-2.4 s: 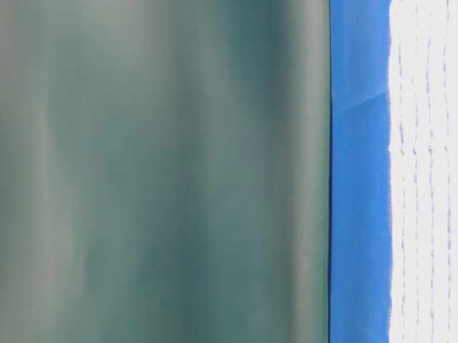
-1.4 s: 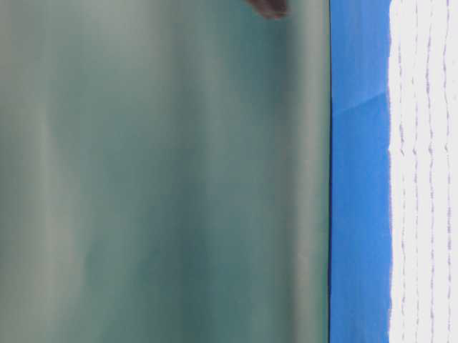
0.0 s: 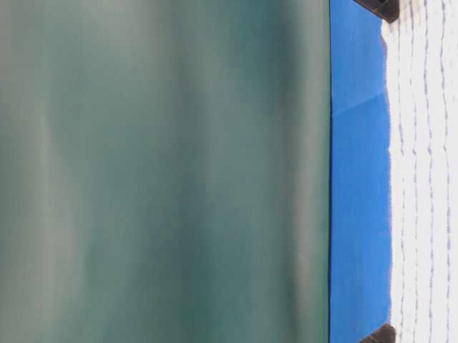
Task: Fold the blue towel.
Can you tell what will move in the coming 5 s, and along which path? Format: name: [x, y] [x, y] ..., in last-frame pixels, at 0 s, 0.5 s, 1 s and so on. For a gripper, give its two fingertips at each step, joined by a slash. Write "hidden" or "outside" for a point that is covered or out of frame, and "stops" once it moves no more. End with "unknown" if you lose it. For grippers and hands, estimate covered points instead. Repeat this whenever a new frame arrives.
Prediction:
white towel with blue stripes: [425, 170] [420, 168] [418, 166] [427, 159] [443, 143] [454, 60] [457, 39] [457, 43] [457, 43] [455, 59] [439, 97]
left gripper: [392, 330]/[389, 327] [379, 331]/[375, 327] [368, 332]/[364, 328] outside outside outside outside outside outside outside outside
right gripper: [395, 17]/[391, 20] [376, 16]/[372, 20] [361, 16]/[356, 19] outside outside outside outside outside outside outside outside

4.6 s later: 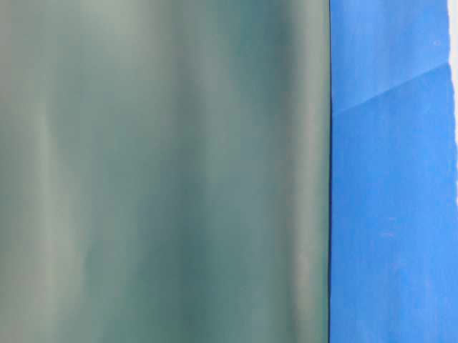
white towel with blue stripes: [454, 64] [434, 109] [413, 153] [402, 162] [388, 157] [374, 94] [378, 45] [389, 78] [409, 133] [411, 154] [414, 173]
left gripper: outside outside outside [348, 332]/[342, 327] [339, 245]/[333, 238] [326, 79]/[319, 74] [319, 0]/[312, 0] [350, 39]/[342, 37] [399, 116]/[390, 108] [392, 169]/[381, 159] [381, 223]/[369, 209]
right gripper: outside outside outside [317, 26]/[312, 30] [291, 59]/[287, 63] [267, 80]/[263, 84] [273, 75]/[269, 78] [282, 101]/[279, 105] [295, 153]/[291, 157] [303, 169]/[298, 173] [309, 183]/[305, 187]

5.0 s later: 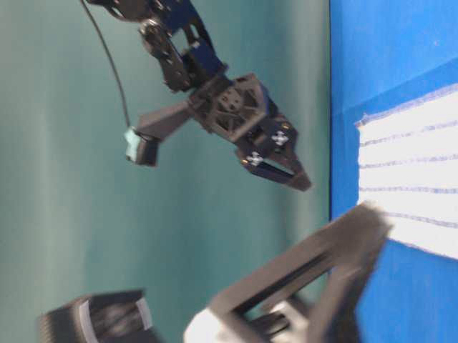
white towel with blue stripes: [414, 173] [414, 173] [414, 173] [414, 173] [414, 173] [414, 173] [408, 172] [402, 172] [396, 172] [391, 173] [402, 170]
left gripper: [385, 222]/[372, 207] [281, 269]/[269, 260] [269, 261]/[259, 255] [306, 228]/[299, 225] [352, 221]/[348, 217] [369, 223]/[365, 219] [358, 221]/[354, 217] [343, 218]/[338, 214] [330, 217]/[325, 214] [331, 218]/[325, 214] [372, 238]/[363, 233]
right gripper: [310, 184]/[306, 189] [279, 132]/[274, 136] [273, 117]/[269, 121] [303, 117]/[298, 121] [357, 123]/[353, 128] [372, 127]/[369, 132] [365, 126]/[361, 131] [355, 124]/[351, 128] [349, 124]/[345, 129] [352, 120]/[347, 125] [392, 96]/[386, 102]

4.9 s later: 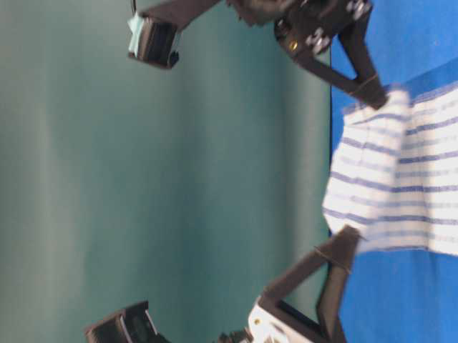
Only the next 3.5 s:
white towel with blue stripes: [397, 171] [422, 164] [434, 164] [439, 168] stops
left gripper: [357, 233]/[349, 228] [430, 257]/[420, 251] [456, 275]/[447, 259] [457, 288]/[450, 258] outside outside outside outside
right gripper: [384, 101]/[379, 106] [421, 78]/[414, 85] [442, 71]/[427, 75] [453, 72]/[427, 70] [382, 42]/[357, 50] [285, 3]/[268, 27] outside outside

